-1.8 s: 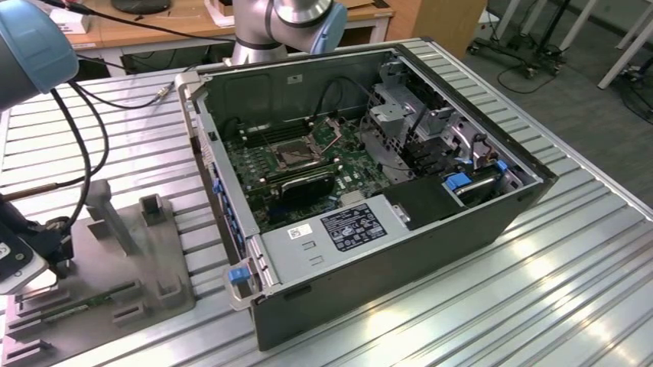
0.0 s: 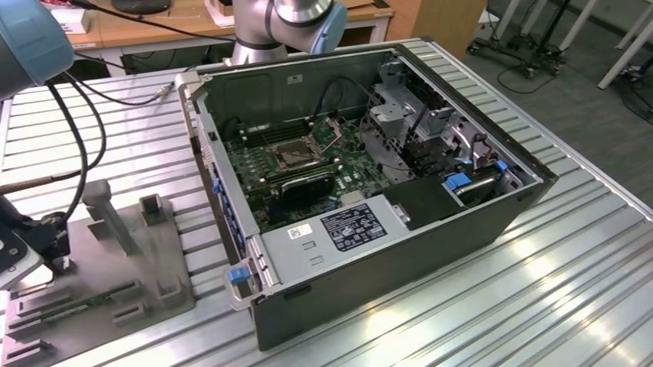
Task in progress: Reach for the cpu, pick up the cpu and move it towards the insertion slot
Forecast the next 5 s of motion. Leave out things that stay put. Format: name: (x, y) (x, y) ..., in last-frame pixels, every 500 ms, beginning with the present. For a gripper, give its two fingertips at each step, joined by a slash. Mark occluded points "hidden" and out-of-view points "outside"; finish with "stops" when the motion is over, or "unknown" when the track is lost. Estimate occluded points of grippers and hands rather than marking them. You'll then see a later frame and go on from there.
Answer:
silver square CPU: (34, 276) (32, 275) (31, 274) (30, 273) (28, 271) (26, 269) (25, 268) (23, 267) (20, 265) stops
gripper: (60, 269)/(19, 282) (59, 268)/(18, 281) (58, 267)/(16, 280) (57, 266)/(15, 279) (55, 265)/(13, 277) (54, 263)/(12, 276) (53, 262)/(10, 275) (51, 261)/(8, 274) (50, 260)/(7, 273) stops

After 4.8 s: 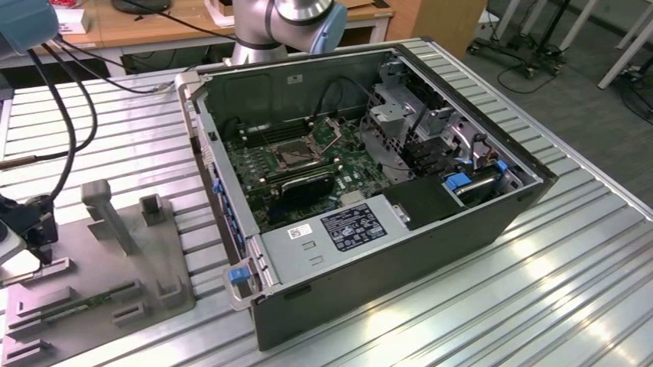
silver square CPU: (18, 263) (17, 262) (16, 261) (15, 260) (14, 258) (12, 257) (11, 256) (10, 255) (9, 253) stops
gripper: (48, 258)/(4, 271) (47, 257)/(3, 270) (46, 256)/(2, 269) (45, 255)/(1, 268) (44, 254)/outside (43, 253)/outside (42, 252)/outside (41, 251)/outside stops

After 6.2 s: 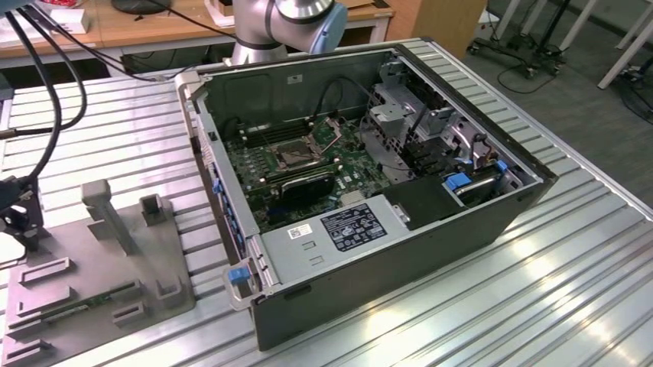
silver square CPU: (4, 248) (4, 246) (3, 245) (3, 244) (2, 243) (2, 241) (1, 240) (1, 239) stops
gripper: (35, 245)/outside (34, 244)/outside (33, 243)/outside (32, 242)/outside (30, 240)/outside (28, 239)/outside (26, 237)/outside (25, 235)/outside (23, 233)/outside stops

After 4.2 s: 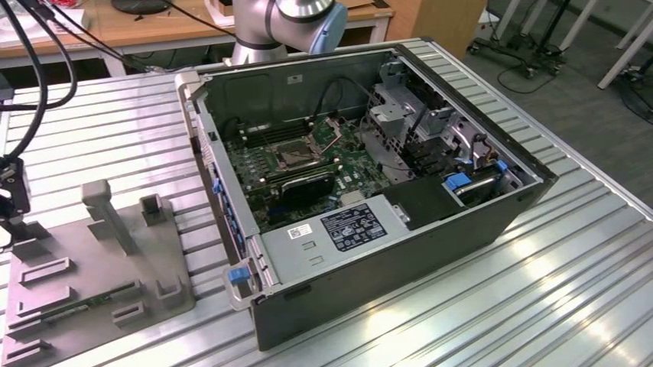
silver square CPU: (1, 236) (0, 235) (0, 234) (0, 232) (0, 232) hidden hidden hidden (0, 228) (1, 225) (1, 221)
gripper: (22, 233)/outside (20, 231)/outside (18, 229)/outside (16, 227)/outside (14, 225)/outside (12, 224)/outside (11, 223)/outside (11, 222)/outside (16, 221)/outside (23, 220)/outside (21, 217)/outside

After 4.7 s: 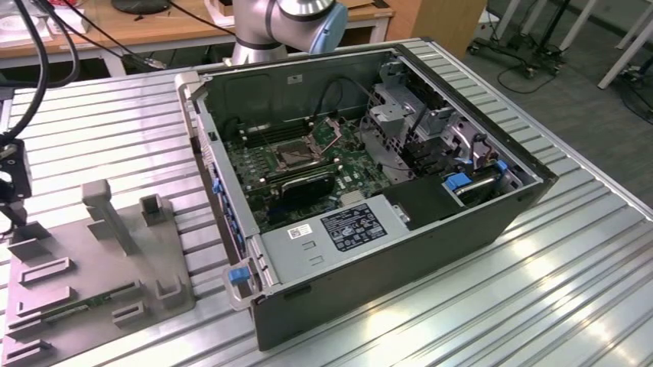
silver square CPU: (1, 223) (0, 220) hidden hidden (0, 211) (1, 209) (0, 207) (0, 206) hidden hidden hidden
gripper: (23, 219)/outside (18, 215)/outside (14, 210)/outside (12, 208)/outside (15, 208)/outside (20, 206)/outside (20, 205)/outside (15, 200)/outside (9, 193)/outside (3, 187)/outside (2, 185)/outside

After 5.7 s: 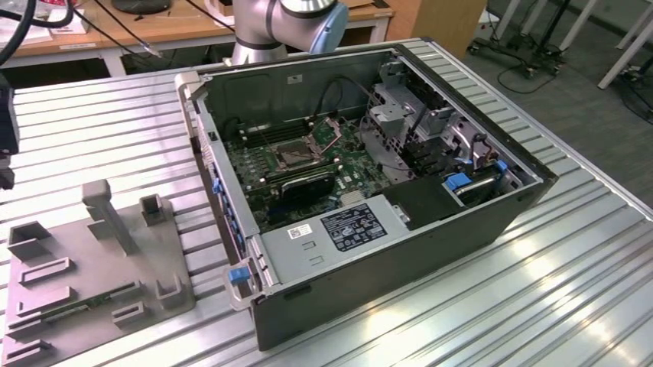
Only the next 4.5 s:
silver square CPU: hidden hidden hidden (1, 181) (2, 179) (2, 176) (1, 174) (2, 172) (4, 169) (6, 167)
gripper: (10, 183)/outside (15, 182)/outside (20, 181)/outside (26, 179)/outside (29, 179)/outside (29, 178)/outside (25, 174)/outside (27, 173)/outside (34, 171)/outside (41, 170)/outside

